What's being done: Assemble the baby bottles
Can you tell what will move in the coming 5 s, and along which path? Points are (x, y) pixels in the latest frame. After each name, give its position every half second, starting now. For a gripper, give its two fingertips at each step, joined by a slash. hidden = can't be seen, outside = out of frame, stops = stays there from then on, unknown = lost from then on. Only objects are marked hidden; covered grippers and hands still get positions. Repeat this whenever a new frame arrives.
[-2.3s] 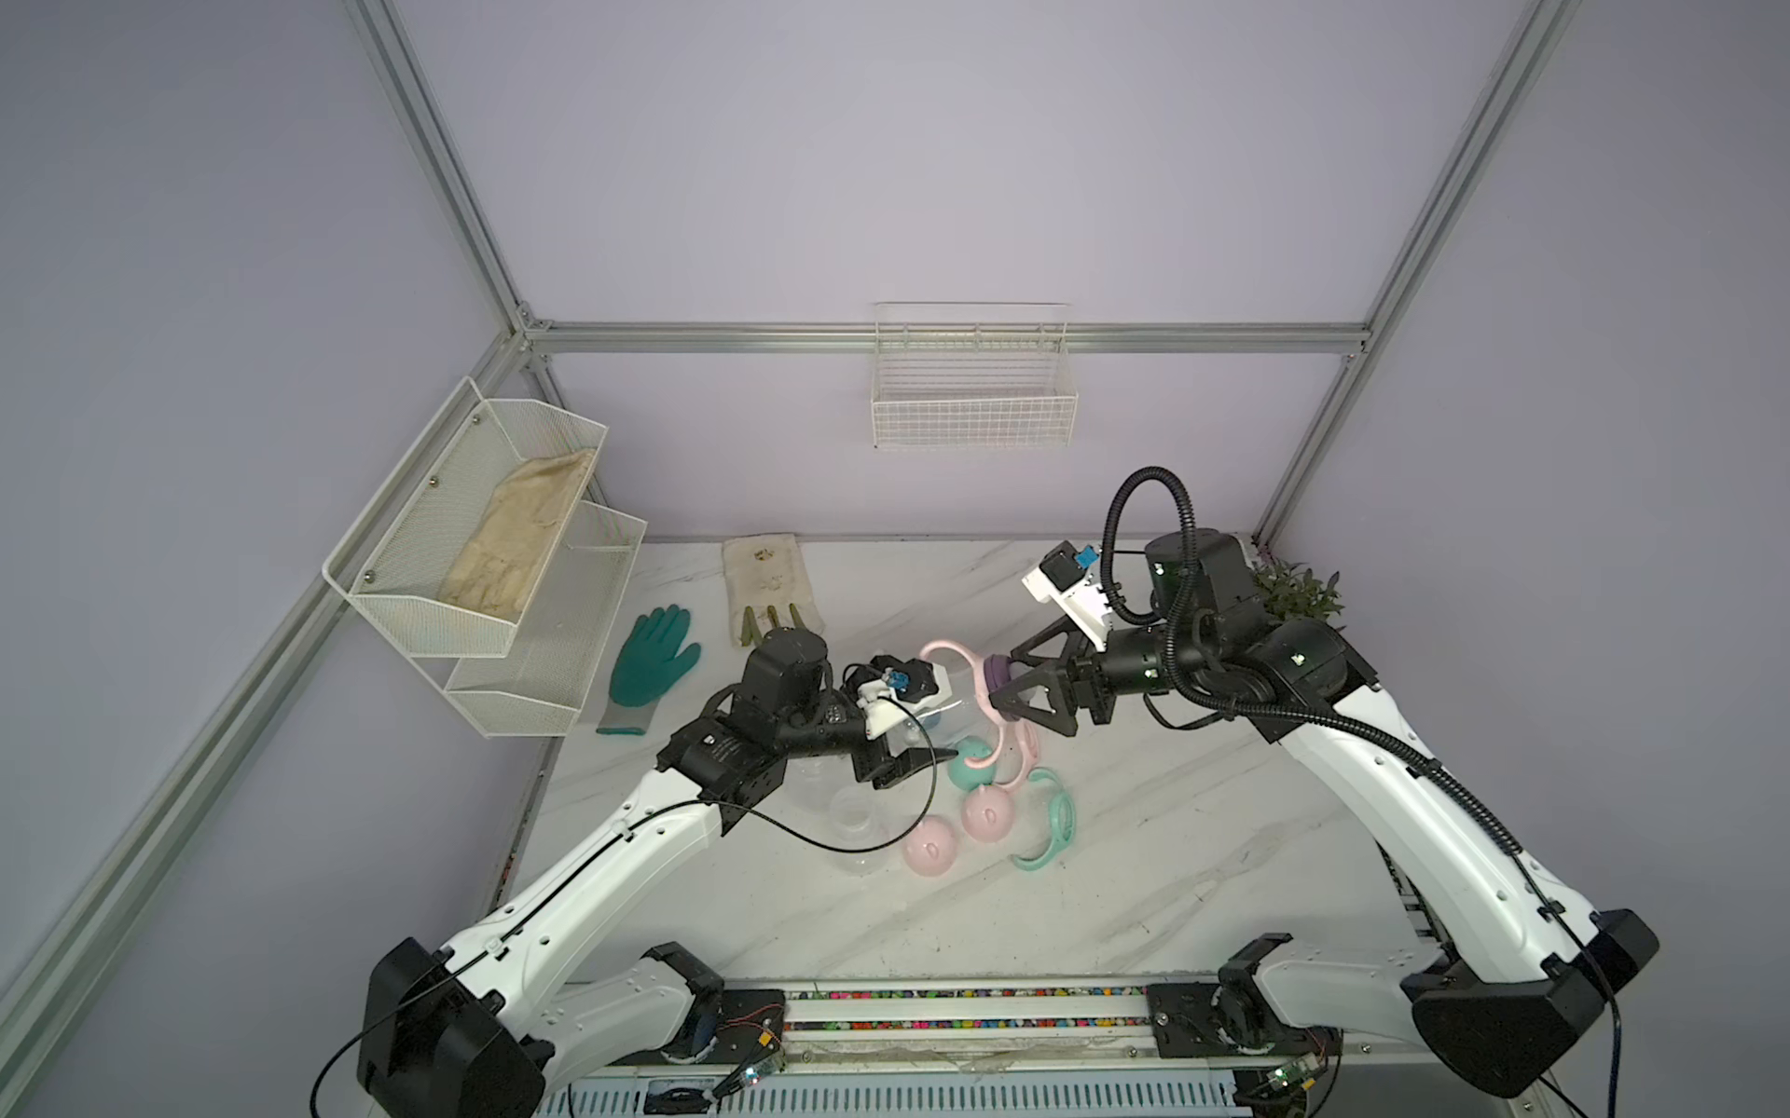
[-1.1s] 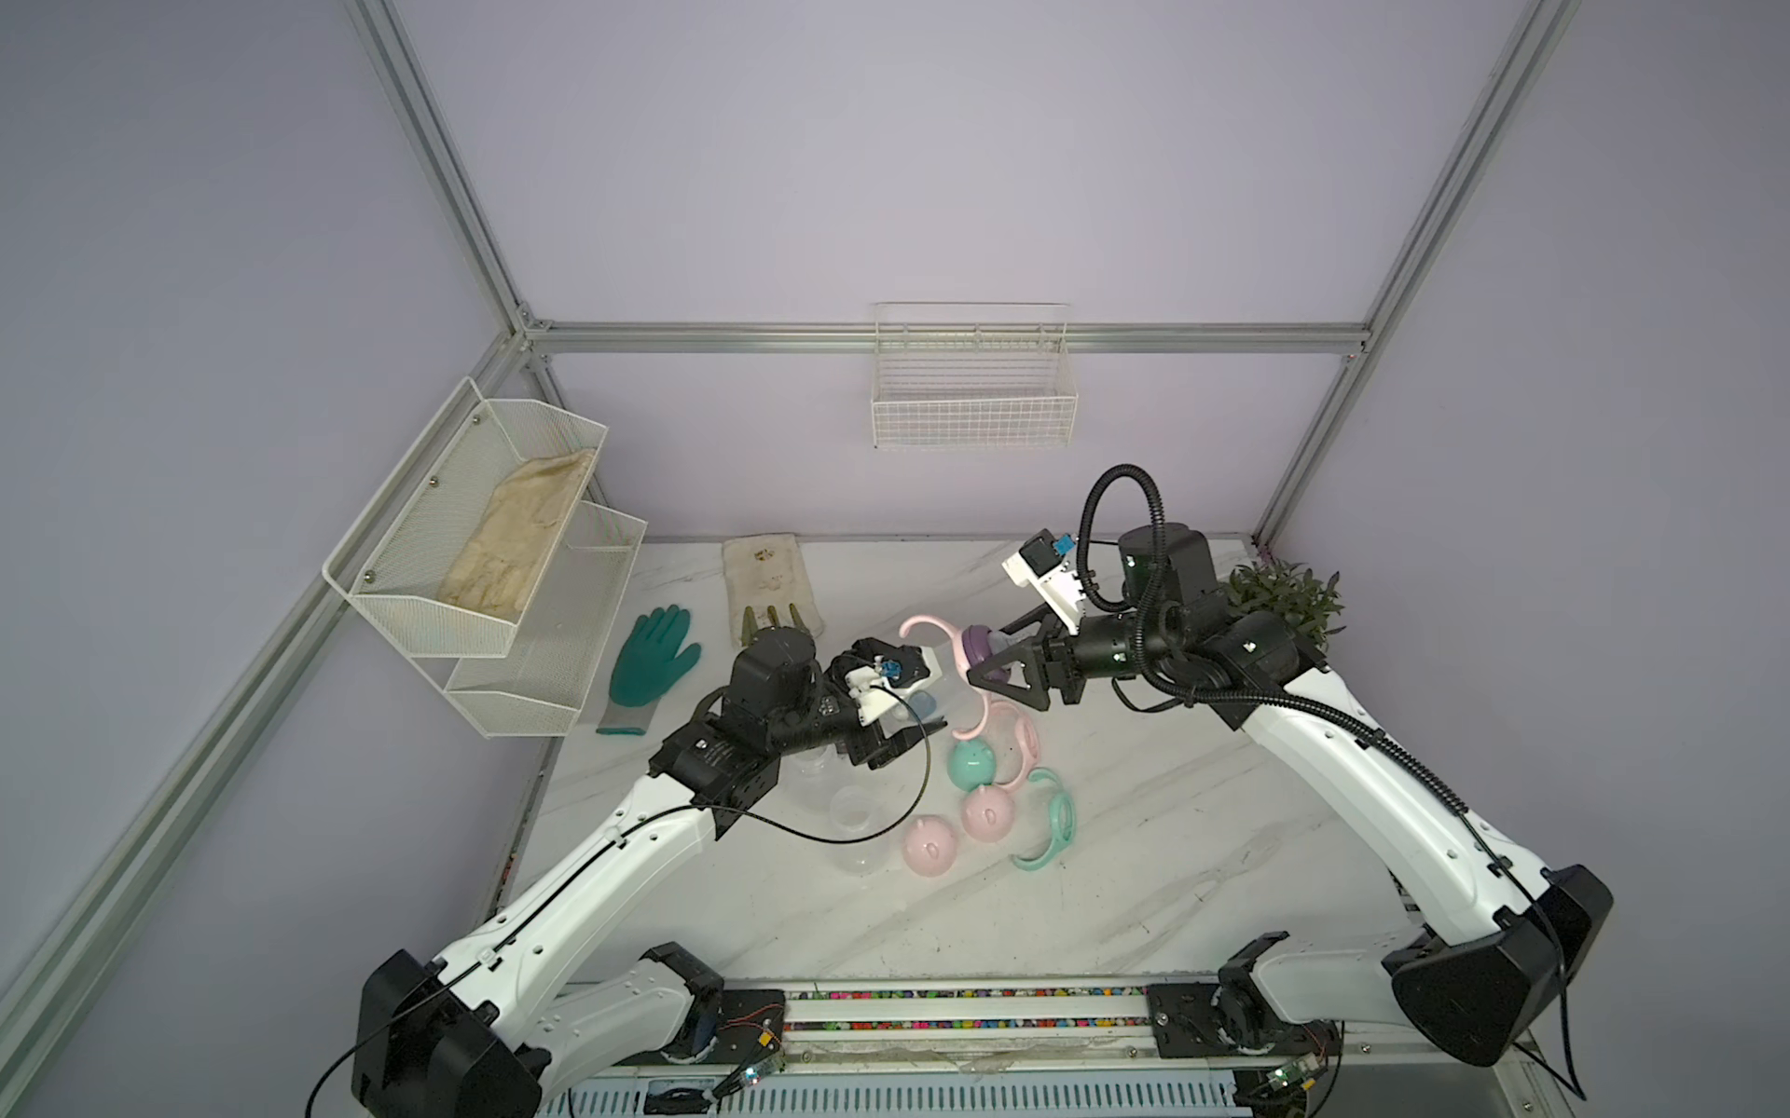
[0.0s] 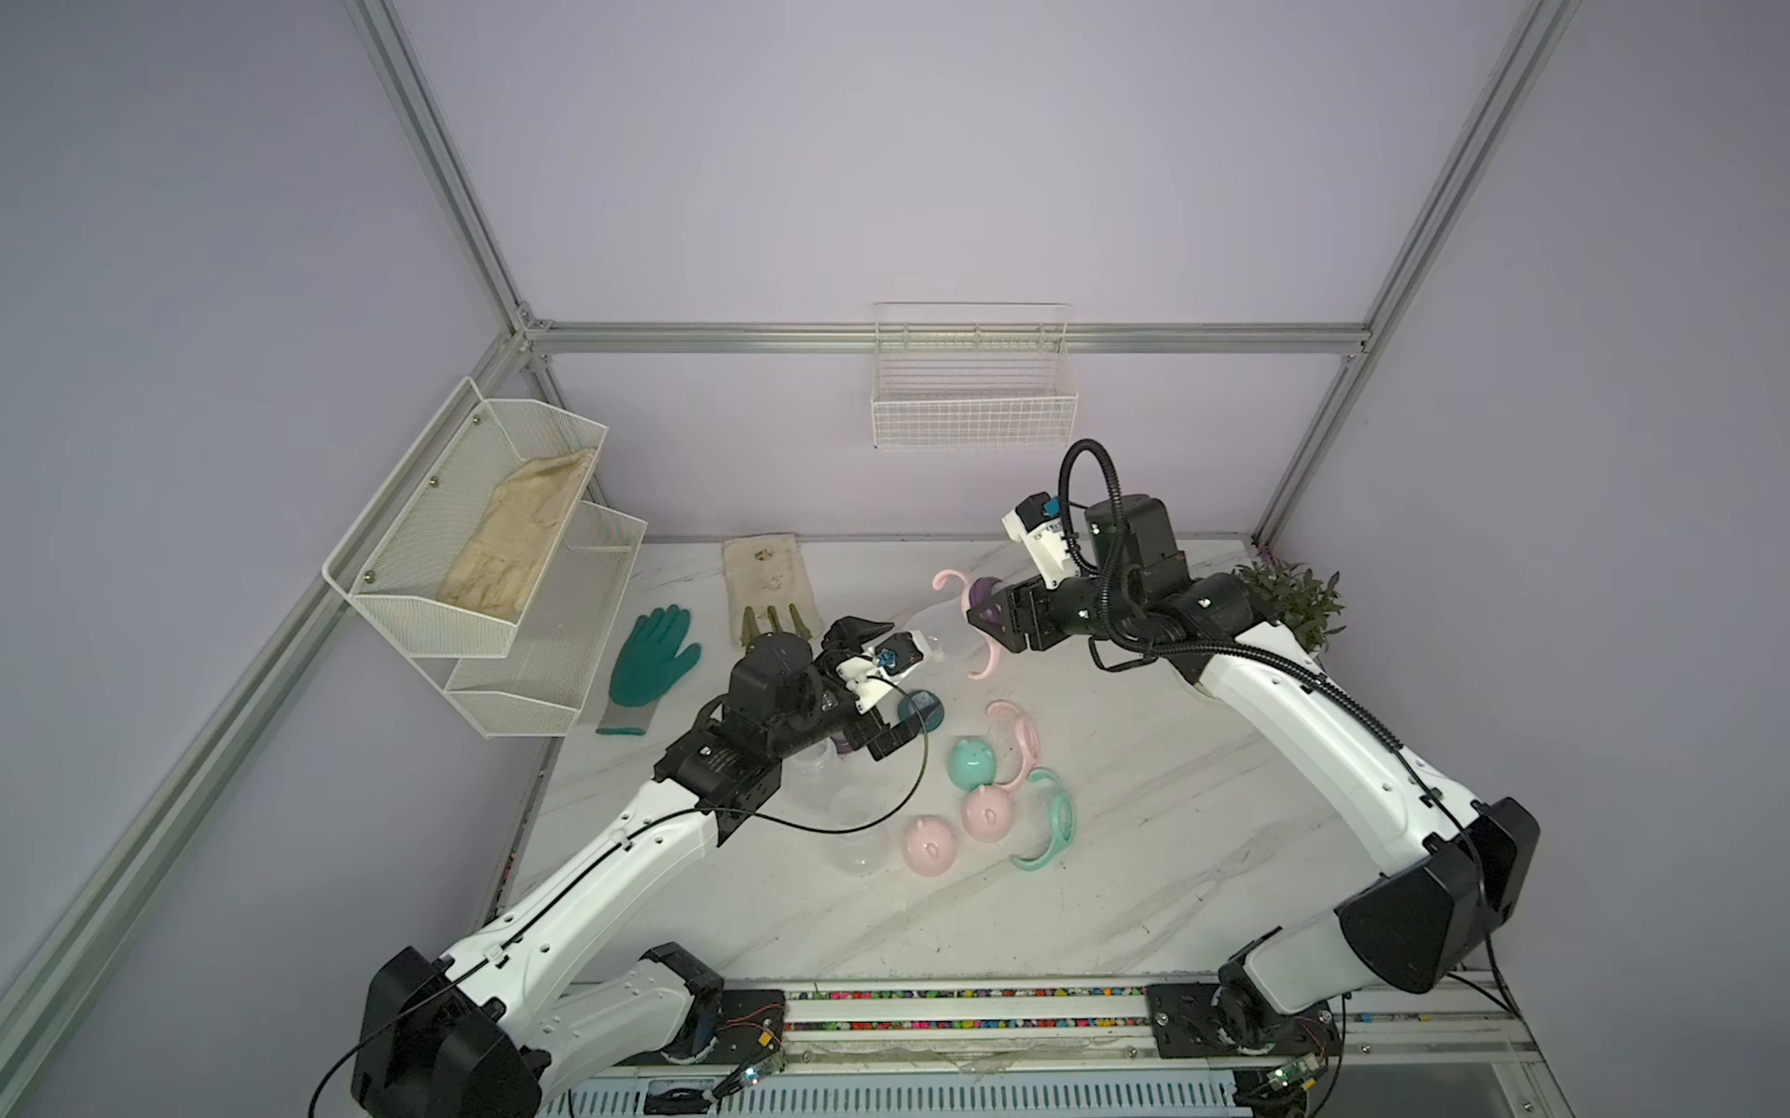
baby bottle with pink handles and purple collar: (959, 618) (976, 627) (993, 637) (986, 633) stops
pink dome cap: (987, 813) (987, 813) (987, 813) (987, 813) (987, 813) (987, 813) (987, 813) (987, 813) hidden hidden (982, 632)
robot's left gripper: (894, 629)/(936, 702) (829, 602)/(894, 656) (808, 598)/(878, 644) (810, 599)/(879, 646) (812, 603)/(881, 649) (814, 605)/(881, 652) (793, 611)/(863, 649) stops
robot's right gripper: (971, 614)/(1008, 598) (982, 626)/(1024, 609) (978, 626)/(1018, 606) (965, 626)/(1004, 604) (960, 621)/(1006, 595) (955, 613)/(1005, 585) (958, 685)/(1005, 649) (969, 813)/(1012, 782) (963, 818)/(1006, 792) (967, 817)/(1005, 796) (953, 726)/(991, 706)

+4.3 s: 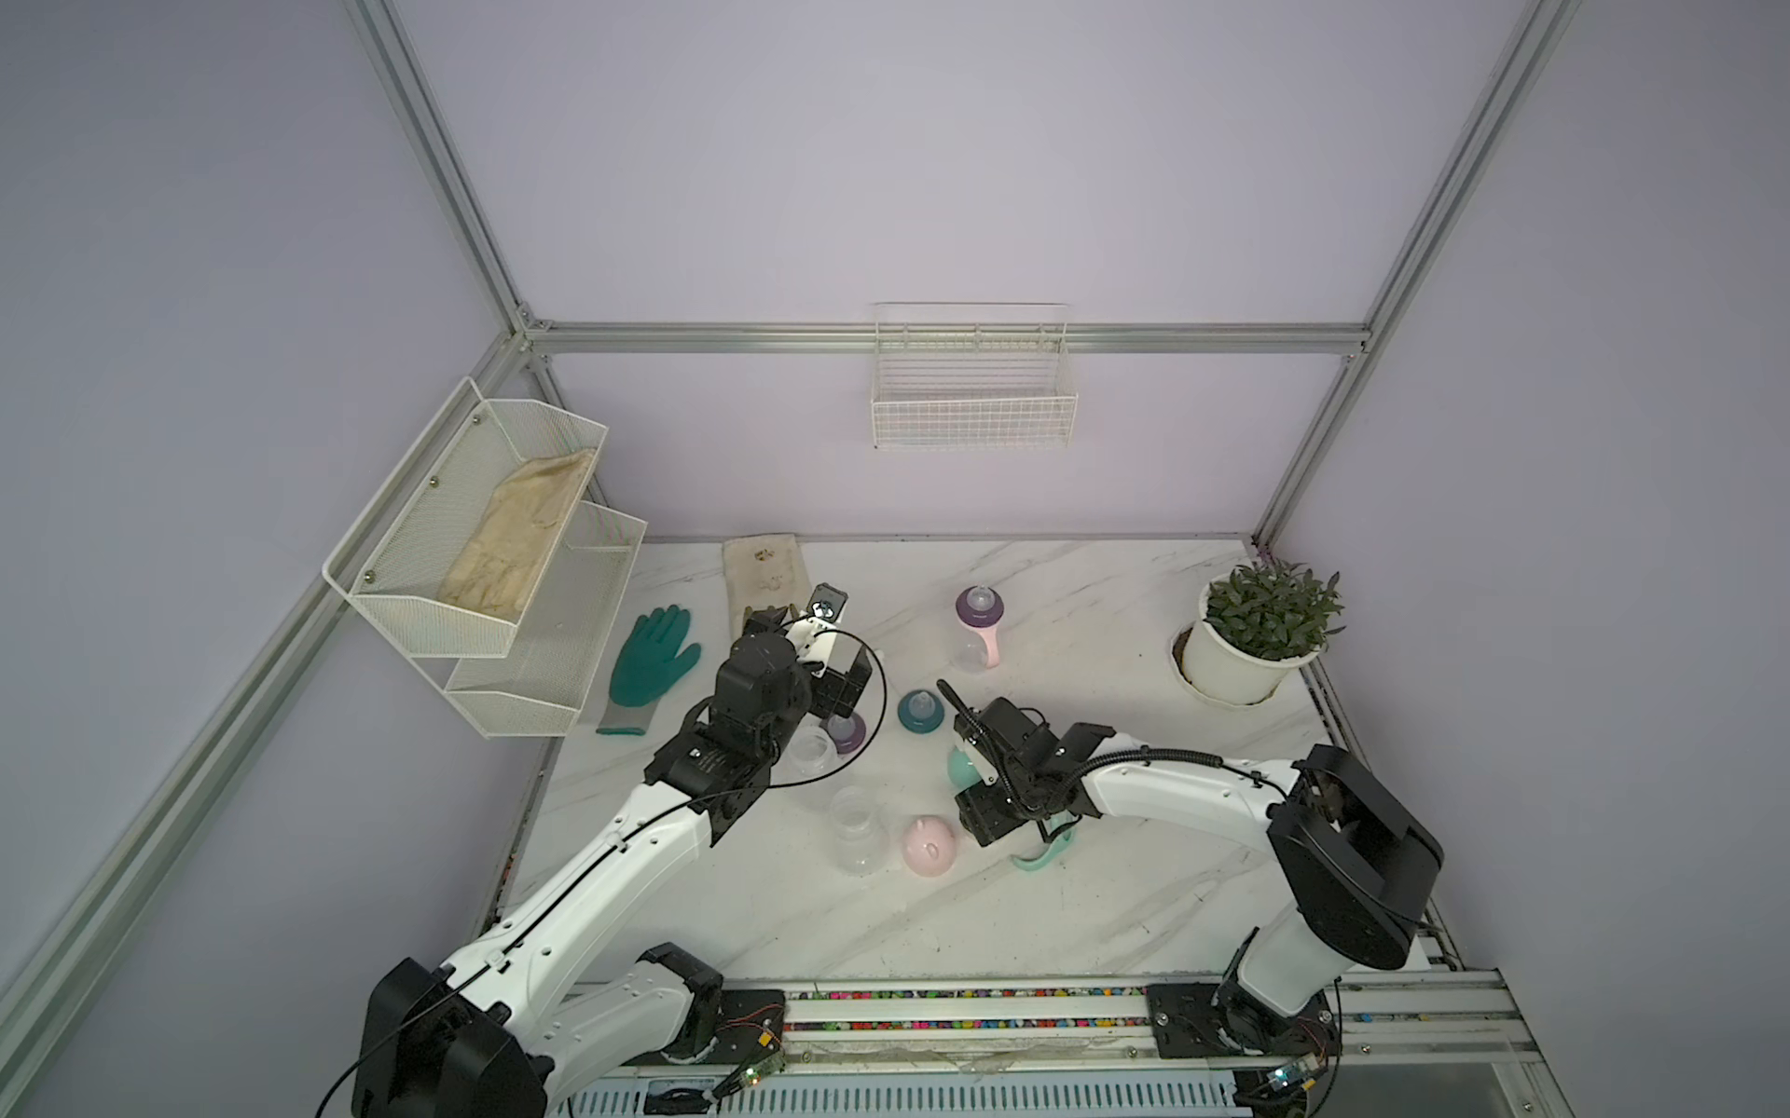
pink dome cap: hidden hidden (980, 620) (974, 577) (976, 580) (979, 584) stops
robot's right gripper: (966, 820)/(1006, 797) (961, 792)/(998, 771) (963, 616)/(1003, 600) (959, 578)/(997, 563) (963, 580)/(999, 566) stops

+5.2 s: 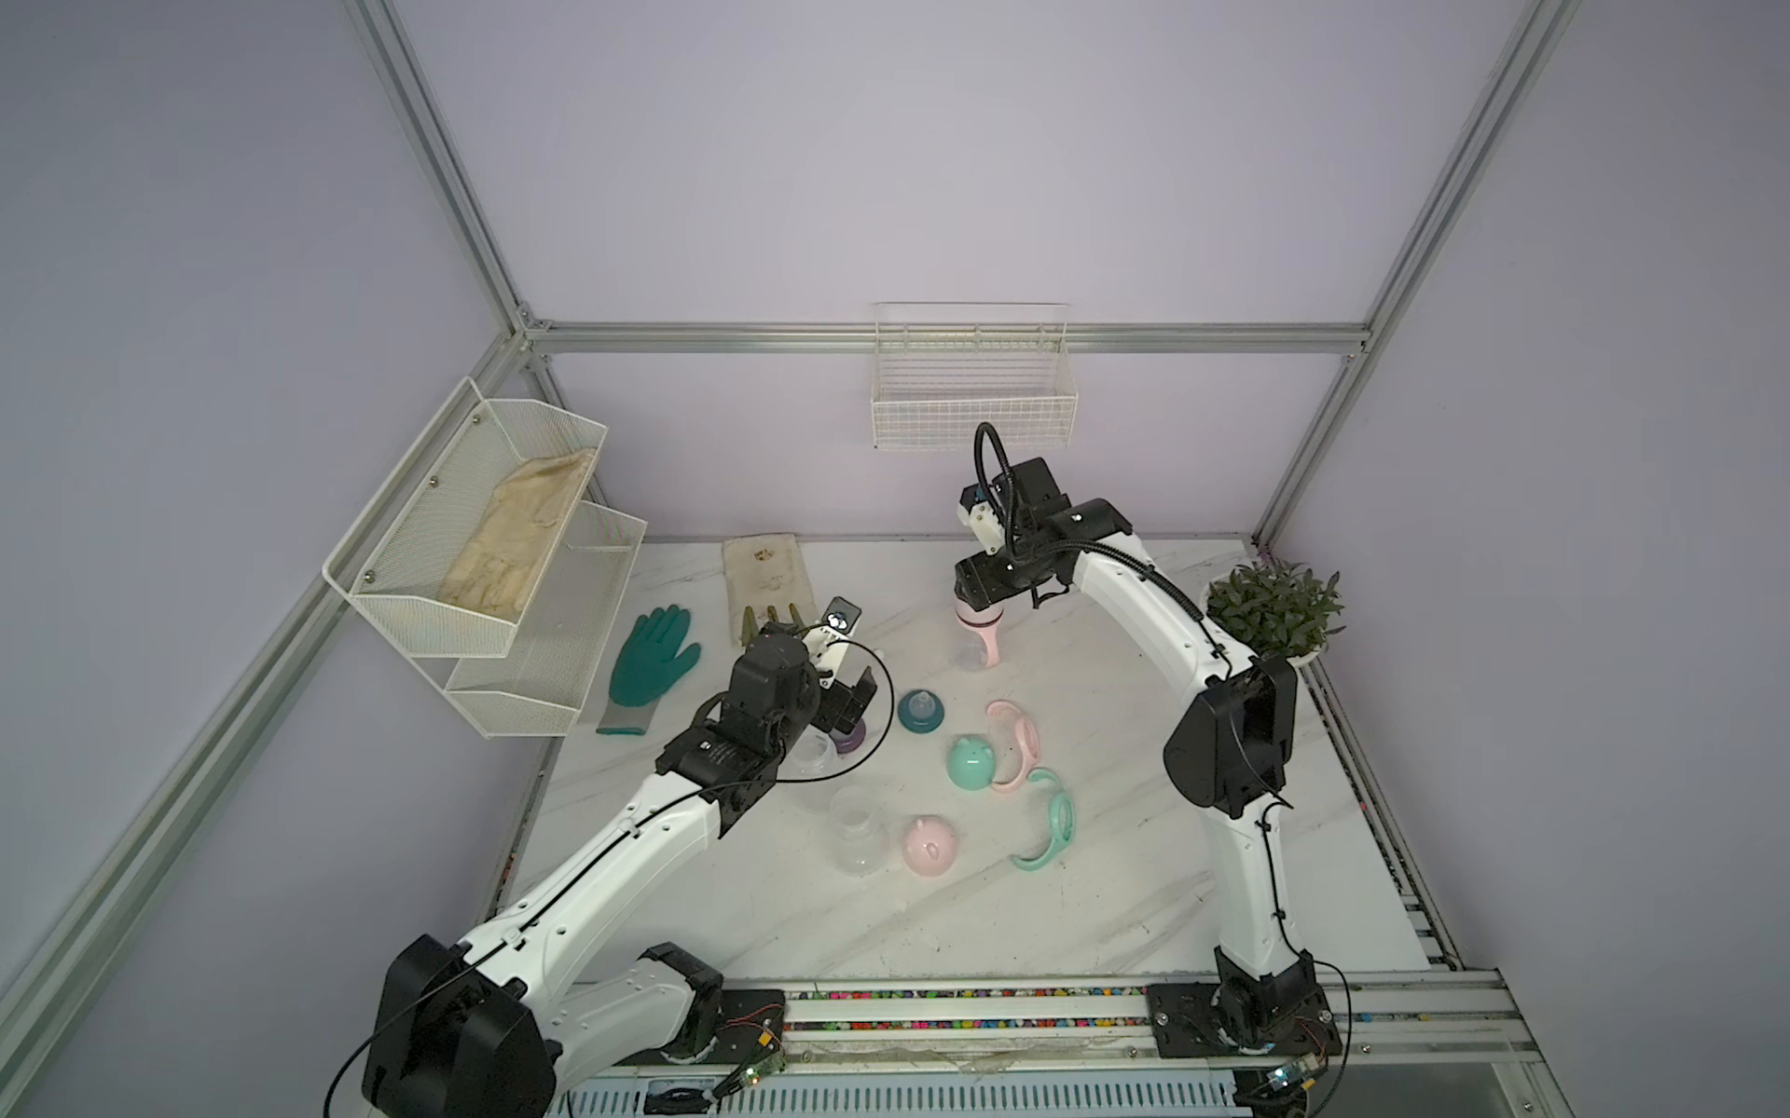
robot's left gripper: (800, 629)/(865, 670) (826, 597)/(893, 634) (868, 563)/(932, 595) (887, 550)/(950, 580) (902, 552)/(959, 580) (912, 558)/(966, 583) (919, 559)/(972, 583) (921, 559)/(973, 583) stops
robot's right gripper: (958, 592)/(998, 575) (964, 558)/(1000, 542) (982, 550)/(1006, 540) (969, 573)/(989, 564) (969, 573)/(983, 566) (977, 577)/(990, 571) stops

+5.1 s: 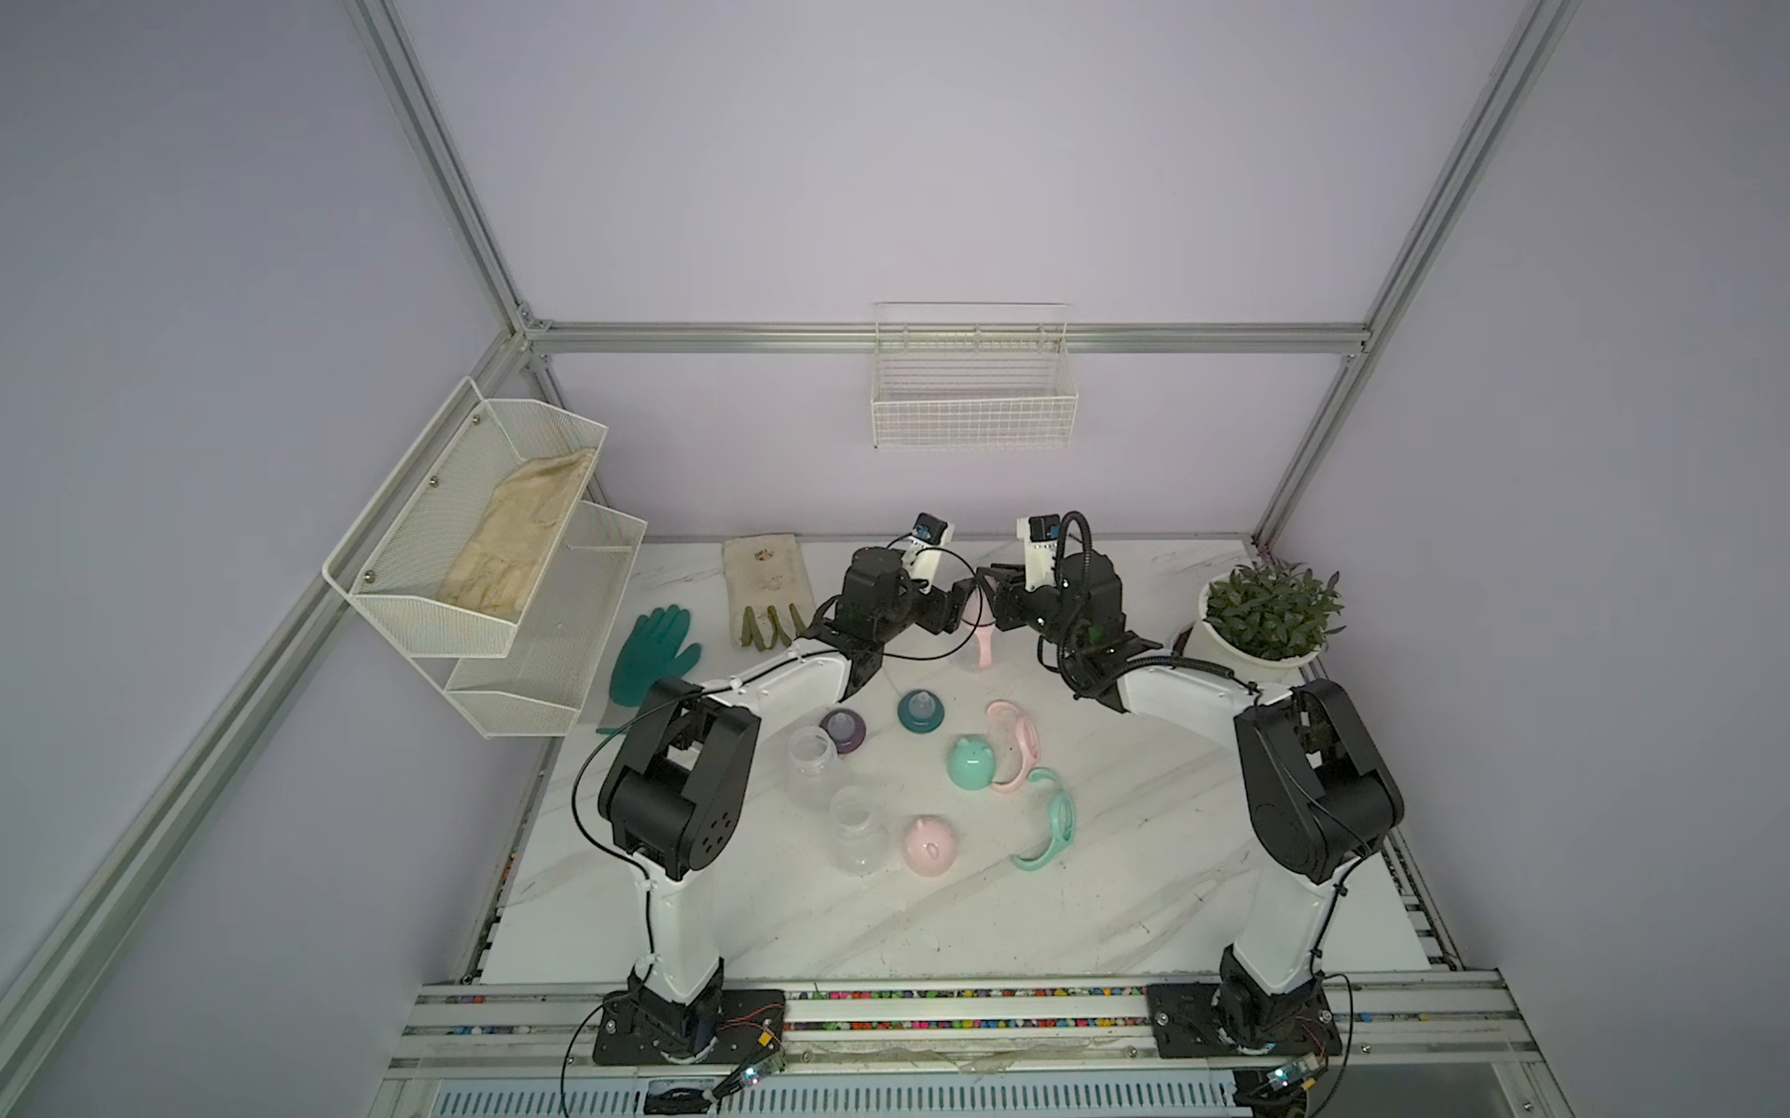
clear bottle body: (859, 830) (859, 830) (859, 830) (859, 830) (859, 830) (859, 830) (859, 830) (859, 830) (859, 830) hidden (894, 766)
robot's left gripper: (934, 562)/(979, 588) (934, 563)/(979, 589) (929, 576)/(976, 603) (886, 558)/(948, 590) (870, 585)/(931, 617) (794, 562)/(865, 585) (734, 579)/(812, 593) (716, 595)/(794, 602) (714, 599)/(792, 606) (713, 598)/(792, 605) (755, 594)/(827, 613)
robot's right gripper: (976, 589)/(990, 586) (978, 586)/(992, 584) (979, 578)/(994, 577) (976, 573)/(993, 571) (970, 571)/(1002, 567) (967, 565)/(1009, 552) (888, 704)/(921, 668) (845, 832)/(874, 777) (831, 836)/(868, 780) (829, 843)/(858, 801) (845, 814)/(873, 781)

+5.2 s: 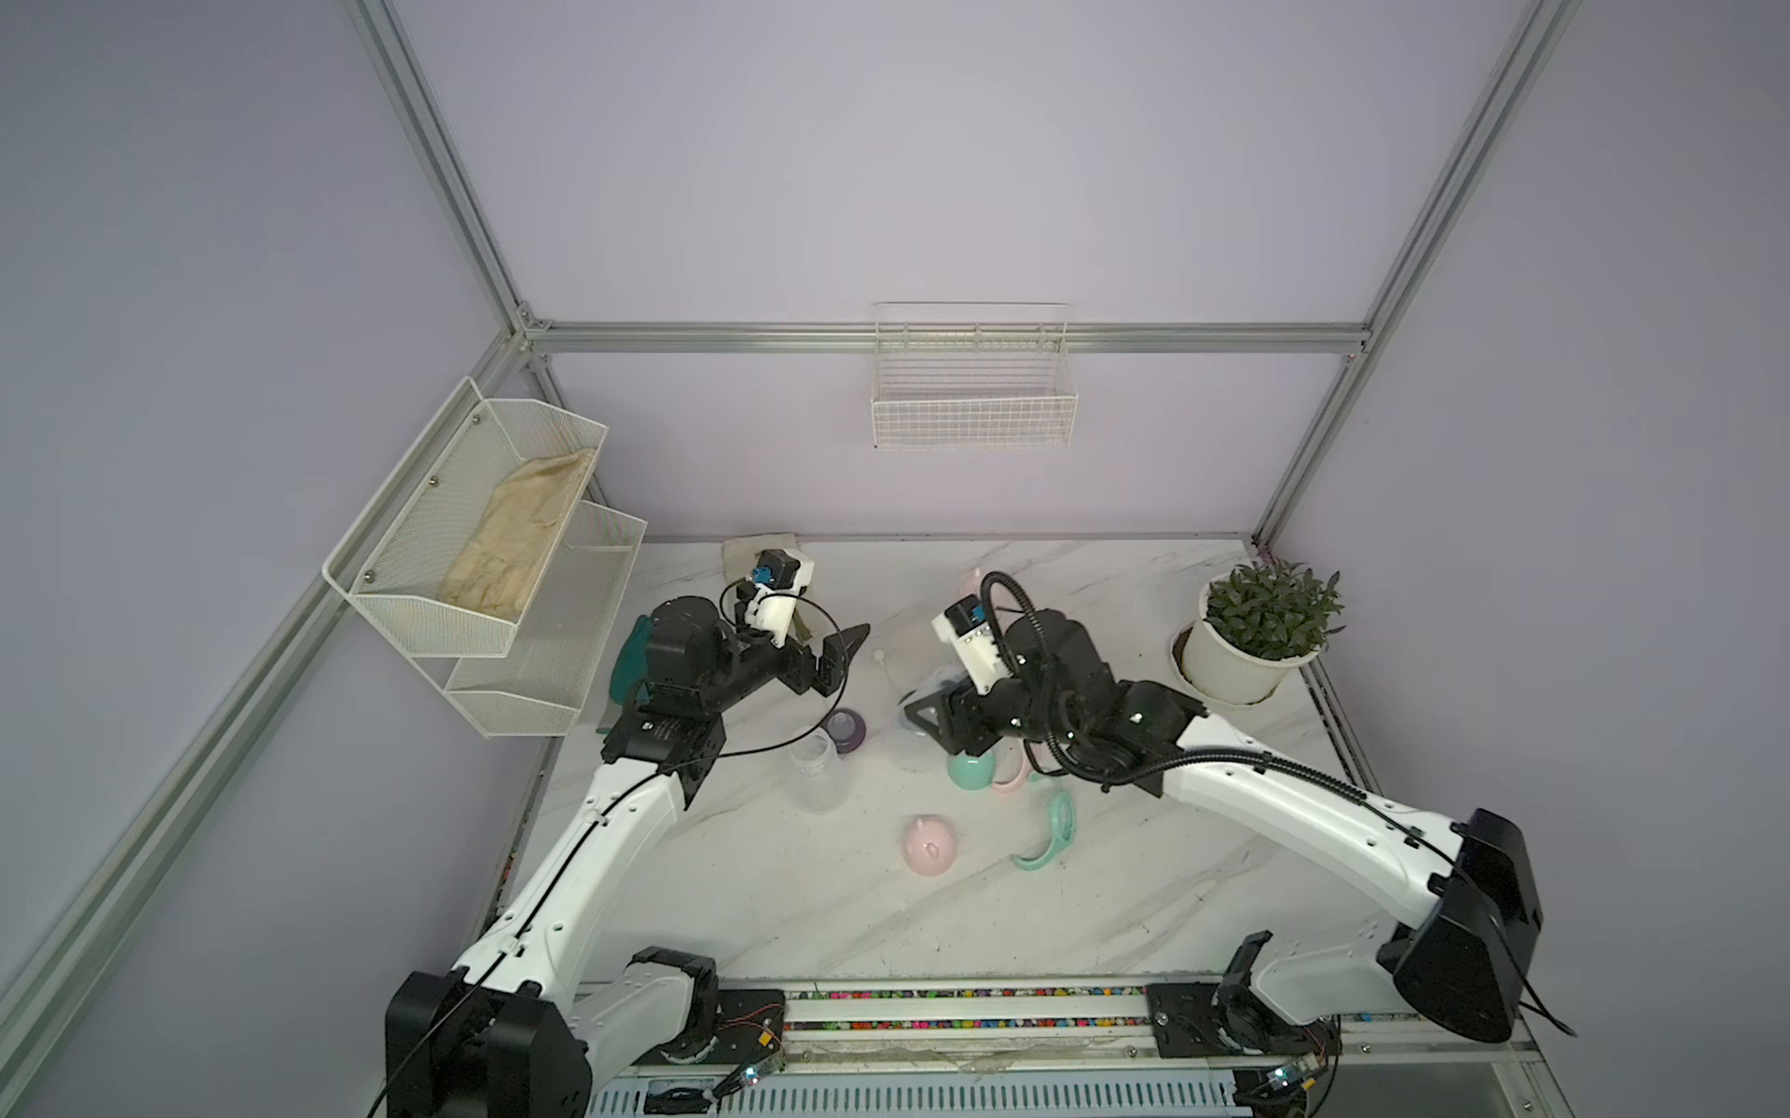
clear bottle body: (929, 707) (937, 671) (925, 653) (916, 643) (903, 628) (863, 592) (819, 573) stops
robot's left gripper: (807, 587)/(867, 628) (887, 630)/(907, 703) (914, 645)/(932, 715) (914, 644)/(933, 698) (900, 631)/(928, 679) (837, 590)/(886, 622) (788, 591)/(845, 613) stops
robot's right gripper: (906, 715)/(938, 693) (932, 658)/(961, 640) (906, 636)/(929, 617) (900, 638)/(921, 622) (927, 634)/(969, 611) (971, 703)/(1012, 688) (914, 724)/(959, 702) (888, 725)/(935, 698) stops

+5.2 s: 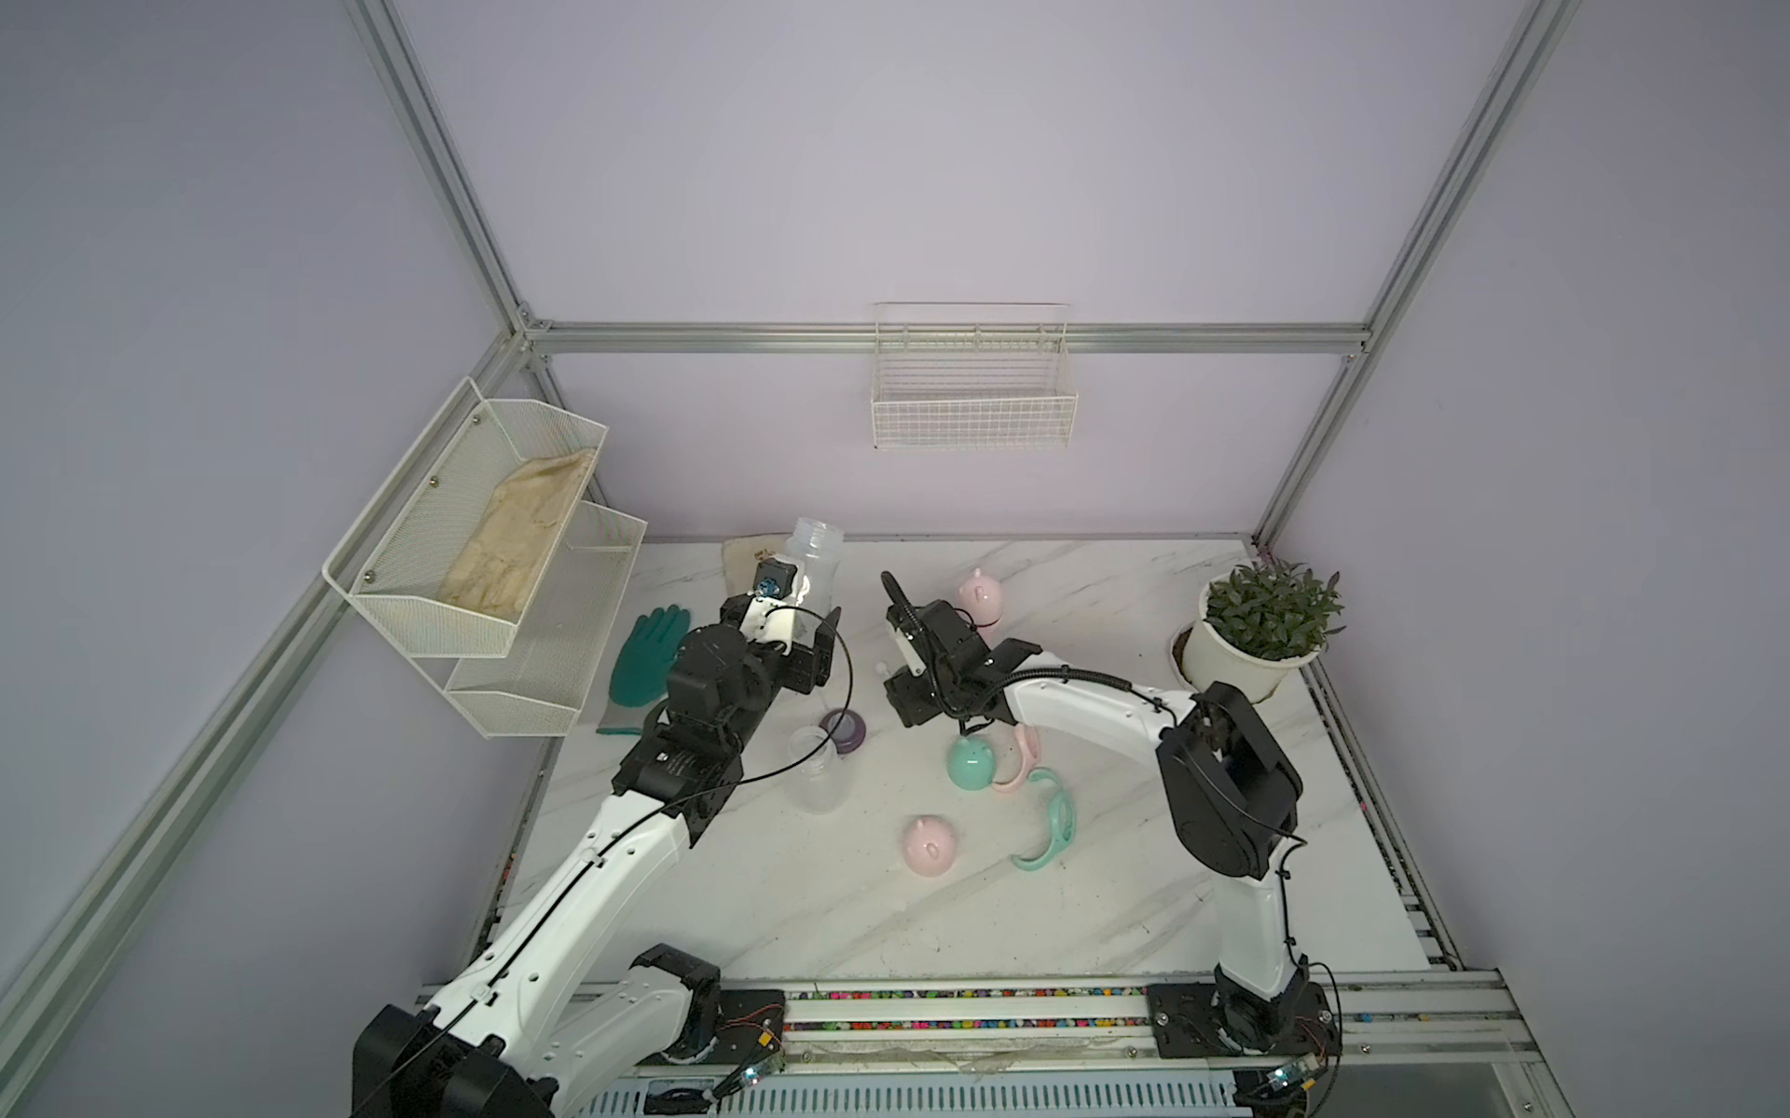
clear bottle body: (811, 570) (845, 607) (884, 651) (896, 658) (902, 662) (904, 660) (905, 652) (901, 656) (898, 661) (889, 653) (872, 634)
blue nipple collar with straw: hidden (920, 620) (962, 576) (969, 539) (946, 558) (939, 574) (954, 604) (940, 618) (932, 627) (925, 620) (910, 599)
robot's left gripper: (776, 589)/(835, 611) (815, 607)/(866, 642) (863, 639)/(901, 692) (877, 649)/(910, 700) (882, 655)/(913, 706) (883, 654)/(915, 705) (893, 636)/(925, 692) (894, 637)/(925, 694) (892, 646)/(922, 703) (878, 638)/(913, 693) (839, 608)/(885, 649)
robot's right gripper: (893, 696)/(932, 674) (903, 634)/(947, 610) (941, 594)/(990, 566) (947, 555)/(996, 523) (921, 579)/(963, 545) (913, 596)/(953, 562) (939, 622)/(971, 594) (927, 640)/(950, 611) (921, 650)/(939, 624) (915, 647)/(932, 623) (891, 605)/(912, 597)

